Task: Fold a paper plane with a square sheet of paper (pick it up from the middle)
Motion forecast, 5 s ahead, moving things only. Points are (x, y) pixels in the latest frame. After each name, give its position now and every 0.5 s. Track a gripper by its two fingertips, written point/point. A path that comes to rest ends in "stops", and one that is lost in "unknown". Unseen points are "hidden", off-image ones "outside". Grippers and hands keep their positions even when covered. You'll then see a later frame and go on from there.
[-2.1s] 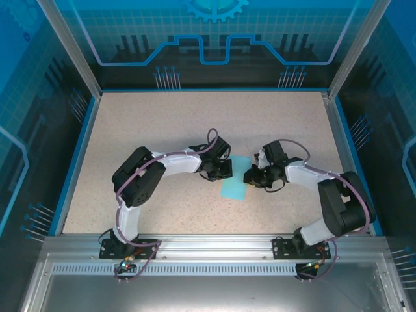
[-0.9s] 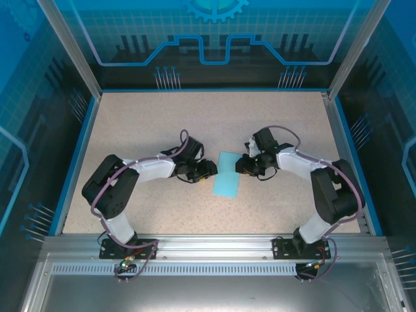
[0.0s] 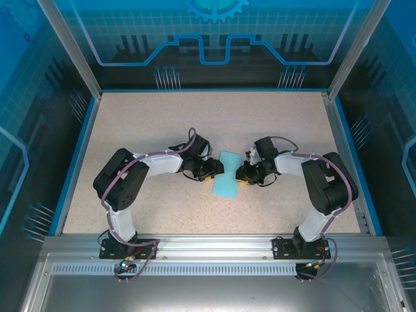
robot's left gripper: (213, 177)/(222, 174) (214, 180)/(224, 177) (215, 181)/(225, 178) (218, 179)/(228, 176) (221, 172)/(230, 168) (224, 177)/(230, 173) (227, 177)/(232, 174) (227, 177)/(231, 174) (225, 178)/(230, 175) (215, 174)/(224, 169) (216, 173)/(223, 171)
robot's right gripper: (236, 179)/(238, 180) (236, 179)/(239, 181) (237, 179)/(239, 181) (237, 179)/(239, 181) (237, 179)/(239, 181) (237, 173)/(244, 176) (226, 193)/(238, 187) (215, 195)/(228, 186) (223, 188)/(226, 186) (228, 185)/(229, 185) (236, 182)/(236, 182)

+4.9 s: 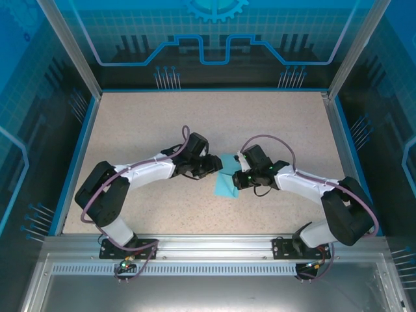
robot's left gripper: (213, 171)/(221, 168) (220, 178)/(226, 176) (219, 179)/(225, 177) (219, 180)/(225, 178) (219, 180)/(225, 178) (219, 181)/(225, 179) (219, 182)/(225, 180) (220, 181)/(225, 179) (222, 179)/(227, 178) (224, 179)/(225, 179) (230, 177)/(230, 177)

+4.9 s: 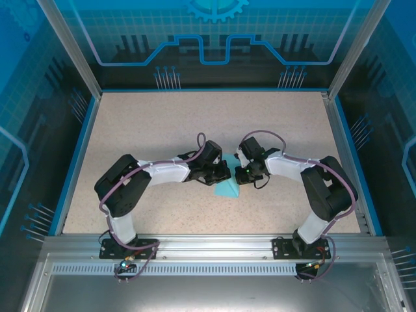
robot's right gripper: (239, 180)/(239, 180) (239, 180)/(239, 180) (237, 180)/(240, 180) (232, 186)/(233, 186) (234, 191)/(235, 191) (235, 193)/(236, 193) (239, 199)/(241, 200) (233, 187)/(234, 187) (235, 194)/(235, 194) stops

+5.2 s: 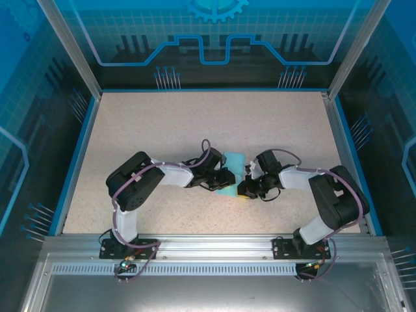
robot's left gripper: (232, 184)/(234, 183) (232, 183)/(235, 182) (231, 183)/(234, 181) (226, 174)/(229, 173) (225, 174)/(227, 173) (221, 173)/(224, 171) (218, 167)/(221, 166) (228, 176)/(230, 176) stops
robot's right gripper: (237, 194)/(238, 195) (235, 190)/(236, 190) (236, 194)/(236, 194) (236, 194)/(236, 194) (236, 194)/(236, 194) (237, 194)/(237, 194) (237, 195)/(237, 195) (237, 196)/(238, 196) (232, 187)/(233, 187) (235, 197)/(237, 197) (243, 192)/(248, 195)

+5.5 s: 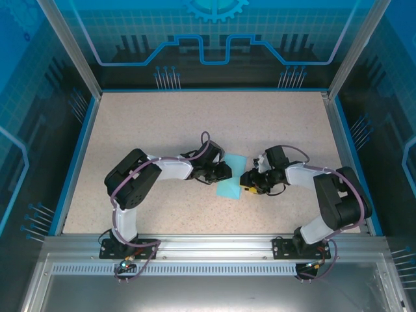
light blue folded paper: (231, 175) (231, 176) (231, 176) (231, 176) (231, 174) (250, 159) (236, 168) (225, 173) (225, 174) (226, 176) (226, 177)
robot's left gripper: (227, 177)/(230, 176) (228, 177)/(231, 176) (228, 177)/(231, 176) (228, 177)/(231, 176) (226, 165)/(232, 163) (195, 164)/(201, 162) (158, 170)/(165, 166) (168, 177)/(179, 173) (192, 172)/(202, 168) (213, 167)/(218, 165) (218, 165)/(222, 164)
robot's right gripper: (239, 185)/(245, 188) (239, 185)/(243, 188) (237, 183)/(241, 186) (237, 181)/(239, 184) (239, 182)/(239, 182) (253, 164)/(253, 164) (224, 179)/(228, 177) (225, 173)/(228, 173) (221, 186)/(222, 187) (234, 175)/(237, 177) (236, 184)/(240, 186)

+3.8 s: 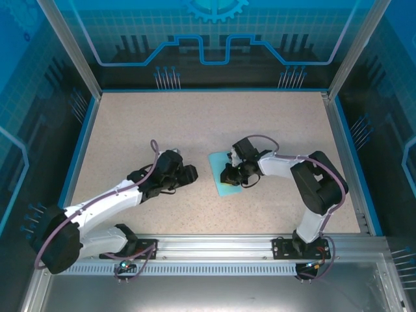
robot's left gripper: (183, 177)/(194, 173) (207, 169)/(214, 166) (217, 165)/(221, 164) (217, 168)/(222, 166) (217, 170)/(221, 169) (217, 170)/(221, 169) (217, 170)/(222, 169) (217, 171)/(226, 170) (228, 191)/(241, 199) (232, 186)/(240, 192) (234, 189)/(234, 189)
robot's right gripper: (221, 182)/(222, 182) (225, 184)/(227, 185) (237, 181)/(240, 183) (237, 188)/(241, 190) (237, 188)/(242, 190) (235, 189)/(240, 191) (233, 181)/(238, 184) (233, 182)/(234, 182) stops

